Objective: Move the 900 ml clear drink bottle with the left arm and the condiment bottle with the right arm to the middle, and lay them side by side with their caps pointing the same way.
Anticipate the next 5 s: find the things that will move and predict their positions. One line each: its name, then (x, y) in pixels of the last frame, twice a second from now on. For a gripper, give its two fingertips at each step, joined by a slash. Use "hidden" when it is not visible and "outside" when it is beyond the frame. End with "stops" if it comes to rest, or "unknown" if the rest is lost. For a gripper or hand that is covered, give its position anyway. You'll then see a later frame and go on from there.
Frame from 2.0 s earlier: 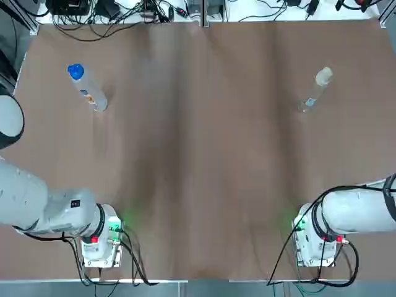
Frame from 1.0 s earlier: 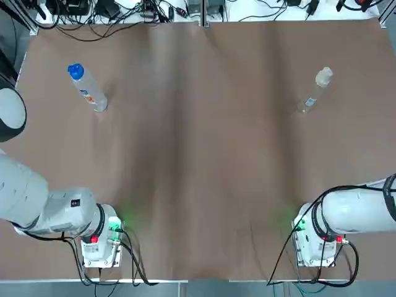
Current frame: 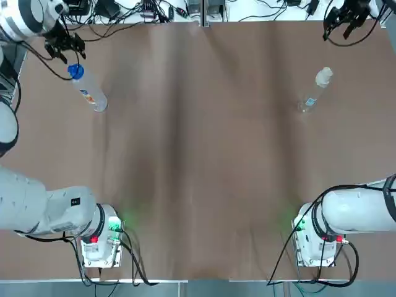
clear drink bottle with blue cap: (88, 88) (88, 88) (88, 88) (88, 88) (88, 88) (86, 87) (85, 85) (97, 82) (118, 77) (138, 73) (158, 69)
clear condiment bottle with white cap: (315, 90) (315, 90) (315, 90) (315, 90) (314, 89) (307, 85) (301, 80) (284, 75) (262, 74) (241, 79) (220, 83)
left gripper: (66, 62)/(84, 58) (64, 69)/(82, 64) (64, 73)/(82, 68) (67, 74)/(84, 69) (68, 73)/(83, 68) (66, 70)/(82, 66) (65, 68)/(81, 64) (78, 66)/(93, 60) (102, 64)/(114, 55) (125, 61)/(133, 51) (148, 59)/(153, 47)
right gripper: (325, 40)/(345, 38) (322, 60)/(341, 58) (322, 72)/(340, 70) (321, 75)/(337, 75) (320, 74)/(332, 73) (313, 68)/(324, 67) (306, 62)/(317, 62) (287, 54)/(298, 55) (263, 52)/(272, 56) (241, 56)/(247, 63) (219, 59)/(223, 69)

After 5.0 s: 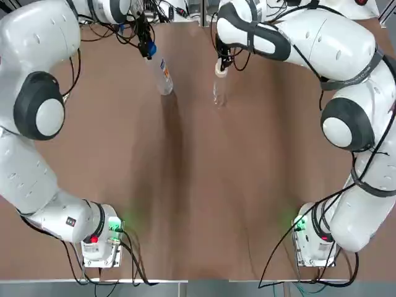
clear drink bottle with blue cap: (158, 69) (161, 70) (163, 71) (165, 71) stops
left gripper: (148, 59)/(153, 47) (147, 59)/(151, 45) (145, 58)/(150, 44) (143, 58)/(148, 42) (122, 51)/(135, 36) (120, 49)/(140, 44) (131, 42)/(149, 44) (143, 38)/(158, 46) (153, 42)/(166, 52) (154, 45)/(167, 55) (155, 49)/(168, 59)
right gripper: (219, 59)/(223, 69) (217, 60)/(222, 71) (216, 60)/(222, 73) (214, 61)/(221, 75) (213, 61)/(223, 75) (215, 56)/(234, 66) (212, 69)/(228, 68) (211, 77)/(222, 70) (218, 62)/(221, 72) (217, 66)/(220, 76) (216, 69)/(220, 80)

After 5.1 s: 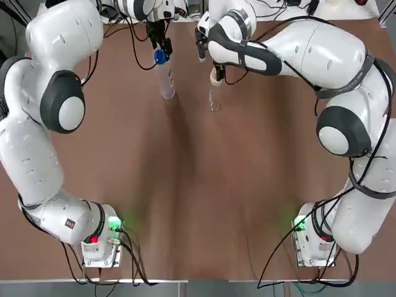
clear drink bottle with blue cap: (165, 74) (165, 74) (164, 74) (165, 73) (168, 71) (171, 69) (173, 68) stops
clear condiment bottle with white cap: (216, 89) (216, 89) (216, 89) (218, 86) (221, 81) (224, 76) stops
left gripper: (155, 50)/(168, 59) (156, 50)/(167, 60) (156, 51)/(166, 60) (156, 51)/(167, 58) (158, 51)/(170, 53) (160, 52)/(174, 47) (162, 53)/(175, 45) (163, 54)/(175, 45) (162, 56)/(176, 43) (163, 54)/(177, 40) (144, 37)/(163, 26)
right gripper: (216, 70)/(220, 80) (215, 72)/(217, 81) (216, 71)/(217, 79) (219, 67)/(219, 74) (220, 64)/(224, 66) (222, 61)/(229, 57) (221, 60)/(230, 53) (219, 61)/(227, 54) (218, 61)/(227, 53) stops

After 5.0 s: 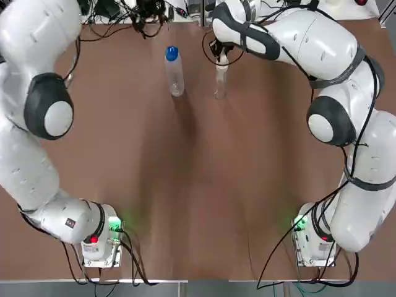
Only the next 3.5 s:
right gripper: (217, 59)/(229, 51) (224, 46)/(239, 41) (230, 34)/(249, 30) (276, 21)/(297, 17) (317, 15)/(340, 11) (335, 15)/(361, 16) (340, 9)/(366, 10) (339, 6)/(365, 7)

